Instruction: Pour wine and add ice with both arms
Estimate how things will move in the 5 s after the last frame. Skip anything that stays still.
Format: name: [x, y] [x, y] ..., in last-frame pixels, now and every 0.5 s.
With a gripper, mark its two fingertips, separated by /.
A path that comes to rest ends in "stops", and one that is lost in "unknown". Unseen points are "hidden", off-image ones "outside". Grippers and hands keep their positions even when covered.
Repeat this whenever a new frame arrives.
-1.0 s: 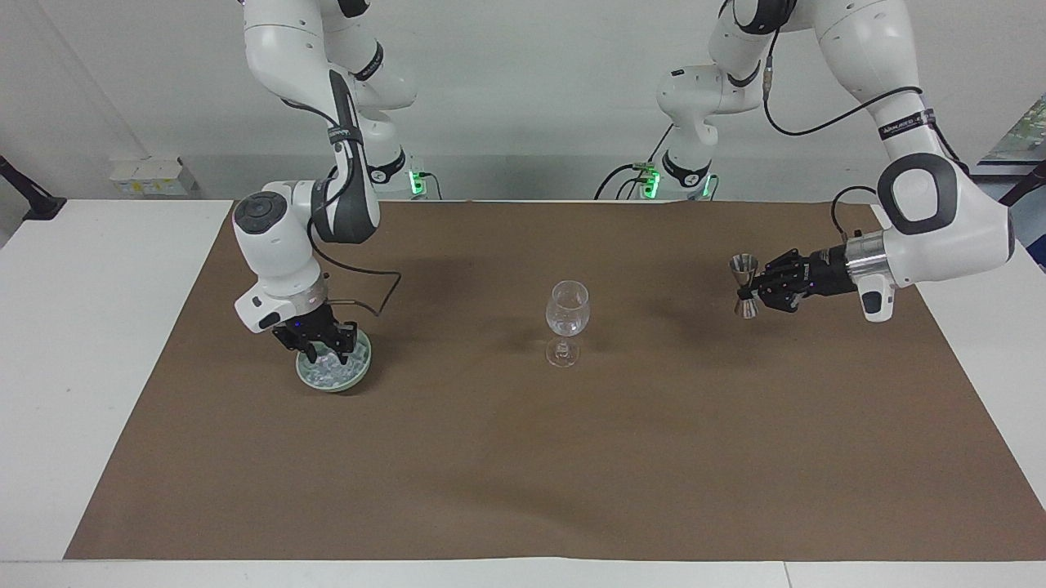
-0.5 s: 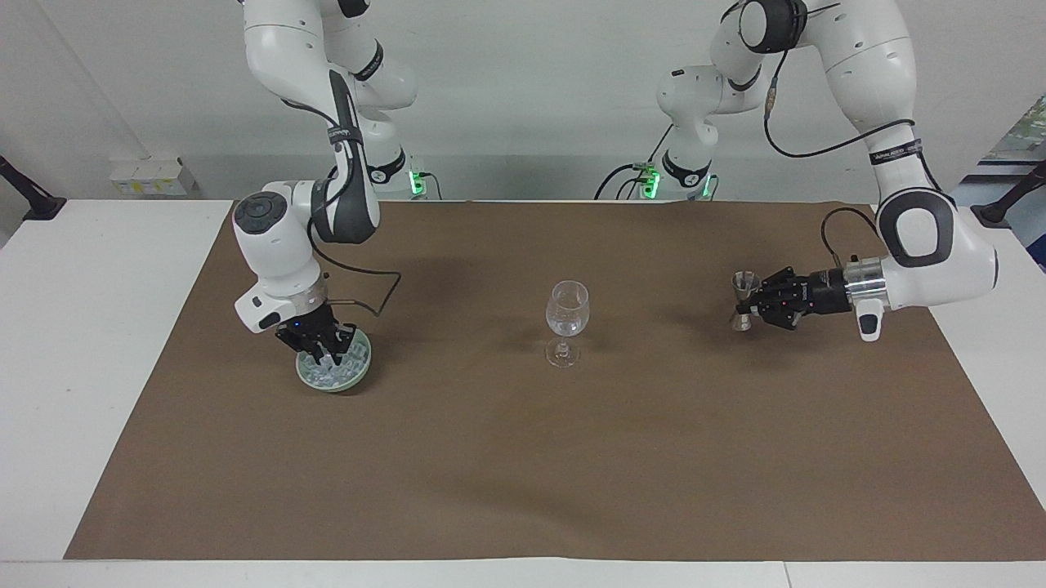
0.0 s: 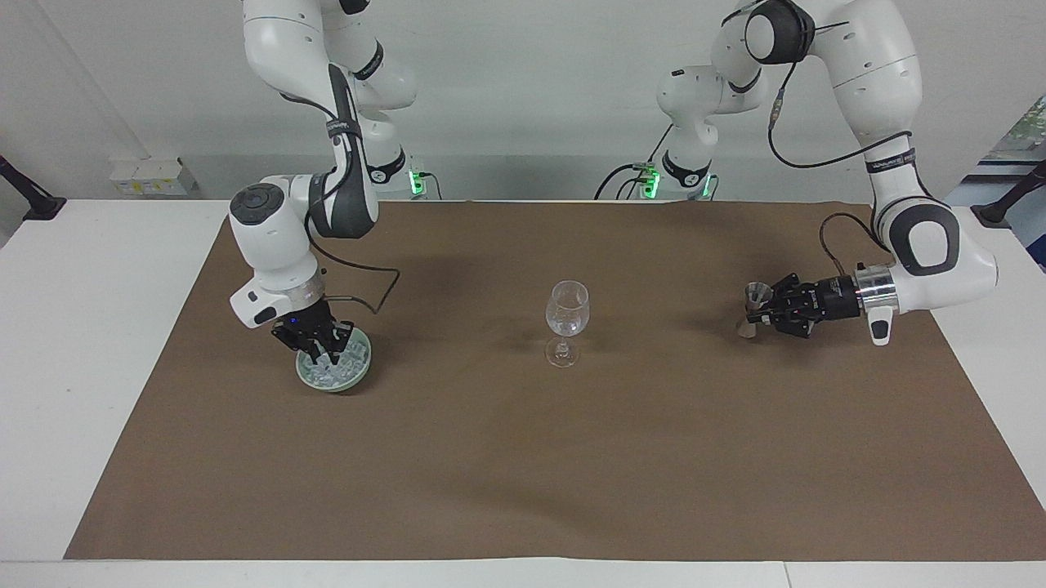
metal jigger: [753, 309] [746, 315] [736, 314] [731, 314] stops
clear ice cube: [325, 359] [315, 340] [302, 309] [291, 276] [312, 276] [397, 271] [503, 276] [560, 295] [568, 312] [567, 322] [567, 322]
robot's left gripper: [748, 320]/[746, 311] [742, 325]/[739, 317] [732, 325]/[729, 316] [726, 324]/[724, 316] [725, 324]/[723, 316] [725, 324]/[723, 316] [726, 325]/[724, 313] [736, 335]/[728, 300] [737, 334]/[729, 300] [750, 335]/[740, 301] [791, 332]/[784, 299]
robot's right gripper: [320, 363]/[336, 364] [309, 343]/[326, 344] [298, 313]/[315, 313] [287, 278]/[305, 278] [299, 278]/[317, 278] [384, 273]/[402, 272] [506, 278]/[524, 278] [546, 270]/[563, 270] [573, 279]/[573, 279] [572, 279]/[575, 279] [551, 282]/[582, 281]

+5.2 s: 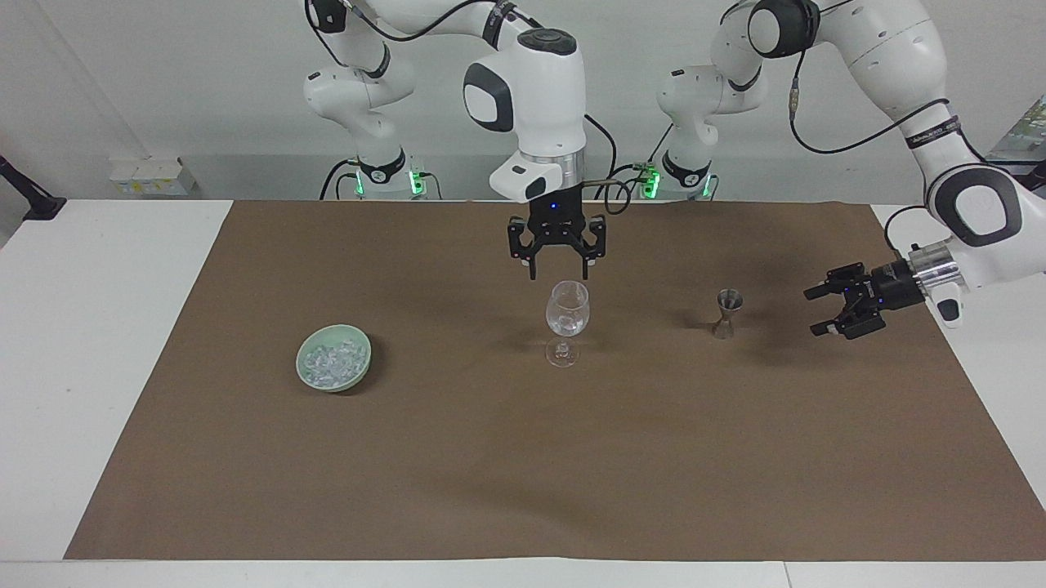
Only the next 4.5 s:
robot's left gripper: [813, 331]/[806, 298] [854, 322]/[852, 291] [887, 296]/[892, 270] [910, 244]/[933, 229] [877, 209]/[924, 199] [839, 168]/[893, 164] [817, 172]/[870, 170] [806, 180]/[860, 178] stops
robot's right gripper: [536, 278]/[582, 278] [451, 266]/[509, 271] [351, 256]/[410, 263] [294, 247]/[353, 254] [287, 239]/[345, 245] [284, 224]/[343, 231] [281, 221]/[341, 227] [274, 212]/[334, 219] stops

